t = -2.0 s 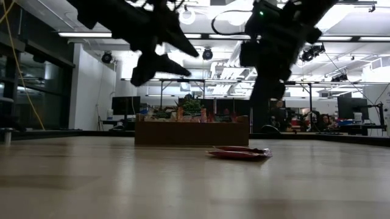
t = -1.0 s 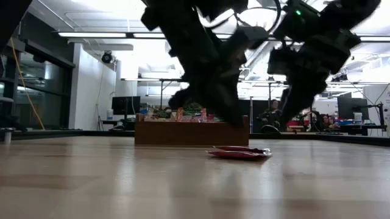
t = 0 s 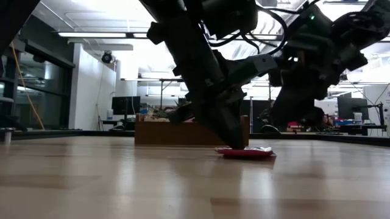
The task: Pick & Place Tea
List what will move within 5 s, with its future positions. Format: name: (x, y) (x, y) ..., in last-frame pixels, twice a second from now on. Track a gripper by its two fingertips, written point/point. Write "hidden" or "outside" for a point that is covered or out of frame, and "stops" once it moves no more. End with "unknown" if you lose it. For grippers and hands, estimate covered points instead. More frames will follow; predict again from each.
red tea packet: (244, 150) (244, 150) (251, 150) (259, 150) (262, 149) (265, 148) (268, 147) (269, 139) (246, 62) (231, 54) (224, 88)
red tea packet: (246, 153) (246, 153) (253, 154) (258, 154) (259, 155) (258, 155) (256, 154) (248, 155) stops
robot's left gripper: (229, 169)/(229, 169) (229, 170)/(229, 170) (233, 169)/(233, 169) (246, 164)/(246, 164) (246, 165)/(246, 165) (246, 165)/(246, 165) (247, 164)/(248, 164) (217, 136)/(225, 132) (188, 94)/(194, 91) (172, 66)/(178, 64) (155, 72)/(160, 69)
robot's right gripper: (271, 113)/(273, 123) (266, 139)/(271, 152) (266, 140)/(274, 158) (275, 149)/(284, 166) (290, 157)/(297, 172) (290, 165)/(293, 170) (290, 163)/(290, 163) (283, 137)/(283, 137) (258, 62)/(258, 62) (238, 46)/(238, 46) (229, 89)/(229, 89)

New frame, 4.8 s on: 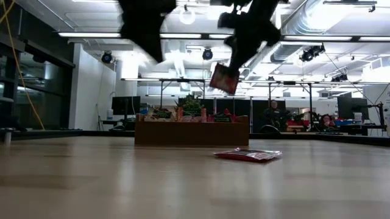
red tea packet: (224, 79) (225, 102) (226, 110) (226, 116) (226, 123) (225, 124) (225, 124) (225, 124) hidden hidden hidden
red tea packet: (248, 155) (248, 155) (248, 155) (248, 155) (248, 155) (248, 155) (248, 155) (248, 155) (252, 153) (257, 151) (258, 148)
robot's left gripper: (164, 60)/(170, 58) (151, 82)/(157, 77) (157, 78)/(163, 72) (159, 77)/(164, 70) (170, 66)/(176, 56) (201, 81)/(209, 66) (229, 100)/(242, 87) (229, 140)/(246, 132) (223, 163)/(241, 158) stops
robot's right gripper: (231, 71)/(231, 71) (228, 103)/(228, 103) (230, 105)/(230, 105) (232, 105)/(232, 105) (234, 102)/(230, 101) (242, 52)/(241, 58) (281, 74)/(278, 83) (293, 89)/(289, 101) (280, 120)/(279, 132) (274, 135)/(275, 149) (271, 134)/(272, 145)

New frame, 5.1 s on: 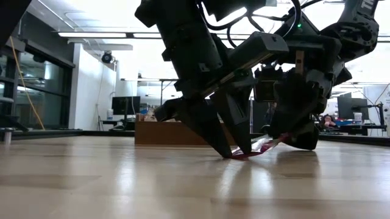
red tea packet: (258, 148) (263, 149) (272, 133) (285, 83) (271, 78) (257, 79) (242, 80) (227, 82) (225, 94) (225, 108) (226, 111)
robot's left gripper: (224, 162)/(242, 159) (215, 154)/(230, 152) (177, 123)/(187, 122) (167, 37)/(174, 27) (139, 19)/(137, 5) (121, 25)/(116, 13) (117, 32)/(112, 20) (115, 35)/(110, 24) (115, 36)/(110, 25) (113, 33)/(106, 21) (111, 28)/(103, 16)
robot's right gripper: (272, 136)/(272, 143) (275, 140)/(275, 140) (283, 120)/(283, 120) (296, 75)/(296, 75) (283, 68)/(283, 68) (253, 64)/(253, 65) (242, 73)/(242, 73) (233, 73)/(233, 73) (230, 85)/(230, 85) (229, 99)/(229, 99) (231, 101)/(231, 101)

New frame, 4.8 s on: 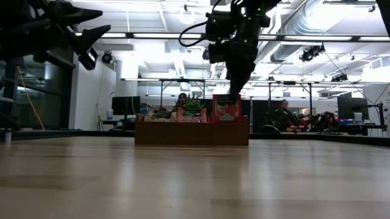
red tea packet: (227, 109) (226, 113) (225, 118) (223, 120) stops
robot's left gripper: (111, 29)/(103, 17) (111, 29)/(104, 17) (111, 58)/(105, 47) (113, 58)/(108, 48) (113, 58)/(108, 47) (113, 58)/(108, 48) (113, 58)/(108, 48) (113, 59)/(109, 49) (113, 59)/(109, 49) (114, 61)/(110, 51) (111, 75)/(107, 65)
robot's right gripper: (231, 100)/(231, 100) (230, 110)/(230, 110) (229, 111)/(229, 111) (227, 110)/(227, 110) (226, 100)/(226, 105) (228, 75)/(227, 84) (242, 28)/(239, 39) outside outside/(301, 10) outside/(318, 9) outside/(314, 0)

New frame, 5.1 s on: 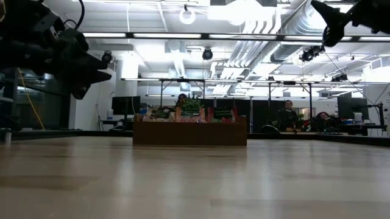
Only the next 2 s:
robot's left gripper: (110, 78)/(107, 69) (108, 85)/(104, 76) stops
robot's right gripper: outside (318, 0)/(305, 19) (301, 35)/(297, 49) stops

